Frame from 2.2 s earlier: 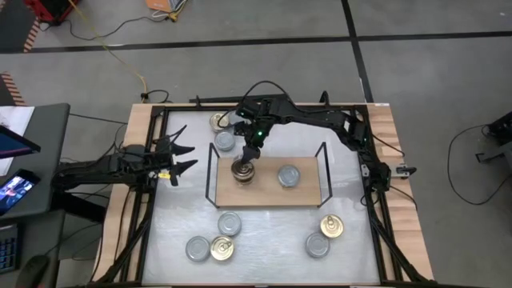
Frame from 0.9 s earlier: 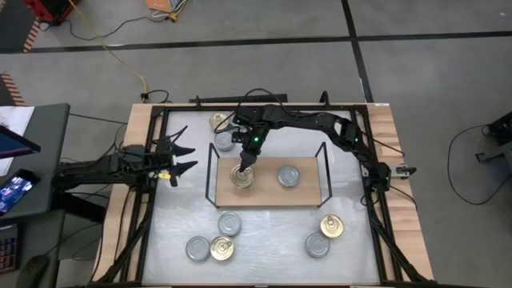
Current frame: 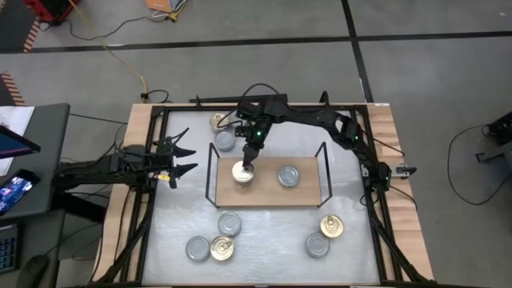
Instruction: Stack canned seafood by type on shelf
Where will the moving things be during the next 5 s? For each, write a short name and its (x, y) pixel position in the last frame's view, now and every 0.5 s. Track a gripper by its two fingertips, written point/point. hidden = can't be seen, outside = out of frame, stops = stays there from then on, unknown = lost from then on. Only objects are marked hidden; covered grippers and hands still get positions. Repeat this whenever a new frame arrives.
robot's left gripper: (196, 153)/(198, 164) (194, 147)/(196, 158) (190, 146)/(193, 157) (190, 154)/(190, 169) (205, 165)/(202, 181) (214, 195)/(214, 211) (207, 237)/(203, 253) (193, 229)/(195, 242) (199, 228)/(200, 236) (201, 231)/(201, 237) (196, 233)/(198, 241)
robot's right gripper: (243, 165)/(247, 160) (257, 158)/(260, 146) (269, 139)/(273, 126) (280, 129)/(287, 116) (278, 126)/(285, 112) (273, 147)/(277, 130) (273, 154)/(275, 136) stops

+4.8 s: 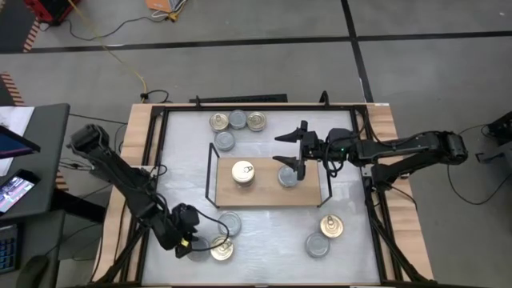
silver can: (198, 249) (198, 249) (198, 245) (195, 234) stops
robot's left gripper: (198, 234)/(199, 241) (196, 234)/(197, 242) (194, 232)/(194, 233) (185, 215)/(185, 215) (186, 215)/(186, 215) (194, 234)/(194, 234) (191, 262)/(191, 262) (185, 249)/(185, 249) (185, 257)/(194, 260) (180, 250)/(193, 253) (188, 238)/(202, 241)
robot's right gripper: (273, 156)/(275, 138) (273, 156)/(275, 138) (273, 156)/(275, 138) (273, 156)/(275, 138) (272, 157)/(274, 139) (272, 157)/(274, 139) (272, 157)/(274, 139) (272, 149)/(275, 130) (277, 136)/(281, 115) stops

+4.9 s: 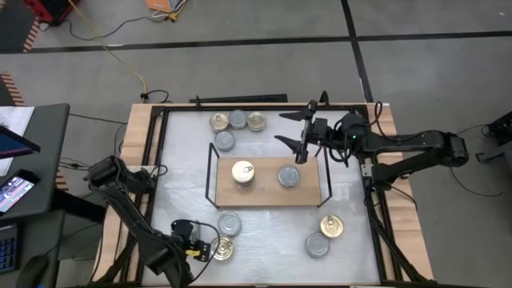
silver can: (194, 232) (195, 229) (199, 226) (207, 225) (214, 222) (226, 210) (231, 206) (234, 202) (237, 198) (240, 191) (246, 177)
robot's left gripper: (187, 242)/(201, 245) (183, 232)/(197, 236) (184, 226)/(191, 229) (190, 229)/(196, 234) (205, 221)/(210, 228) (217, 209)/(221, 217) (222, 203)/(227, 210) (225, 197)/(229, 205) (230, 192)/(234, 200) (231, 189)/(235, 197) (235, 171)/(238, 178)
robot's right gripper: (275, 135)/(280, 114) (275, 135)/(279, 114) (275, 135)/(279, 114) (275, 135)/(279, 114) (274, 139)/(277, 119) (273, 141)/(277, 121) (273, 141)/(277, 121) (273, 141)/(277, 121) (273, 141)/(277, 121) (273, 142)/(277, 122) (283, 142)/(286, 123)

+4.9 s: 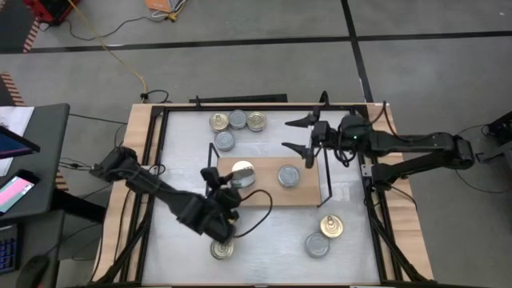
silver can: (242, 178) (259, 174) (275, 170) (280, 171) (284, 173) (291, 175) (292, 172) (290, 172) stops
robot's left gripper: (234, 174)/(238, 182) (248, 166)/(249, 173) (270, 161)/(269, 169) (282, 159)/(278, 167) (283, 162)/(280, 168) (287, 170)/(284, 176) (292, 163)/(289, 168) (289, 166)/(286, 171) (290, 169)/(285, 176) (287, 167)/(281, 177) (286, 169)/(279, 179)
robot's right gripper: (282, 142)/(285, 123) (288, 141)/(292, 123) (307, 152)/(313, 136) (312, 164)/(314, 147) (318, 164)/(319, 145) (327, 158)/(329, 138) stops

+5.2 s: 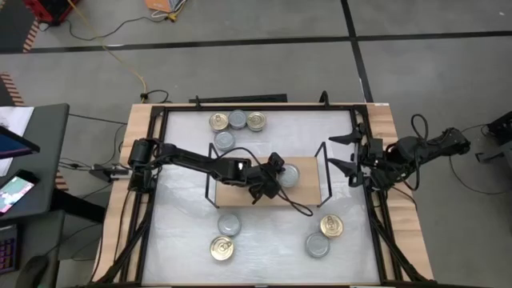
gold pull-tab can: (219, 122) (219, 122) (219, 122) (219, 122) (219, 122) (219, 122) (219, 122) (216, 124) (213, 127) (210, 128) (206, 129)
robot's left gripper: (285, 169)/(278, 180) (282, 169)/(276, 181) (269, 190)/(264, 201) (236, 148)/(238, 162) (216, 117)/(222, 125) (212, 117)/(220, 121) (208, 122)/(214, 125) (206, 123)/(208, 123) (199, 129)/(199, 129) (191, 129)/(191, 129) (184, 117)/(187, 120)

